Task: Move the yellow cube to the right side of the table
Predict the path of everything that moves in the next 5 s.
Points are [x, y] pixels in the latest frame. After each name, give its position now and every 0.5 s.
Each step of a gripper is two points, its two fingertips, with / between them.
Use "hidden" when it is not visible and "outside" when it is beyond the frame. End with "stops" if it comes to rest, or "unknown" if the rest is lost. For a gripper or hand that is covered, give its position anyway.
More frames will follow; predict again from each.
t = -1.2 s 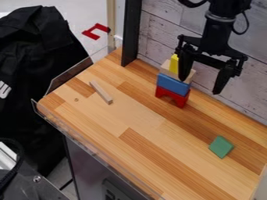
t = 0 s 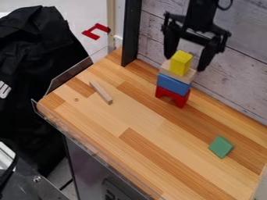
yellow cube: [181, 63] [181, 63] [181, 63] [181, 63] [180, 63] [179, 59] [187, 62] [206, 85] [216, 120] [218, 131] [212, 127]
green triangular block: [221, 147] [221, 147] [221, 147] [221, 147] [221, 147] [221, 147] [221, 147] [221, 147] [224, 146] [233, 140] [239, 134]
black robot gripper: [168, 58]/[200, 70] [164, 56]/[196, 68] [160, 53]/[191, 65] [158, 57]/[188, 69] [161, 65]/[185, 75] [164, 65]/[184, 73] [172, 69]/[192, 78] [190, 92]/[210, 102] [198, 127]/[219, 138] [200, 140]/[219, 151] [193, 137]/[213, 148]

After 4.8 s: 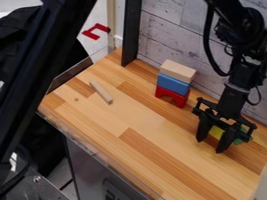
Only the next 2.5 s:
yellow cube: [218, 131] [205, 122] [205, 116] [212, 123] [211, 132] [209, 134]
black robot gripper: [199, 141]/[219, 152] [187, 133]/[207, 144] [187, 128]/[207, 138] [194, 134]/[213, 145] [191, 141]/[213, 152] [185, 137]/[215, 150]

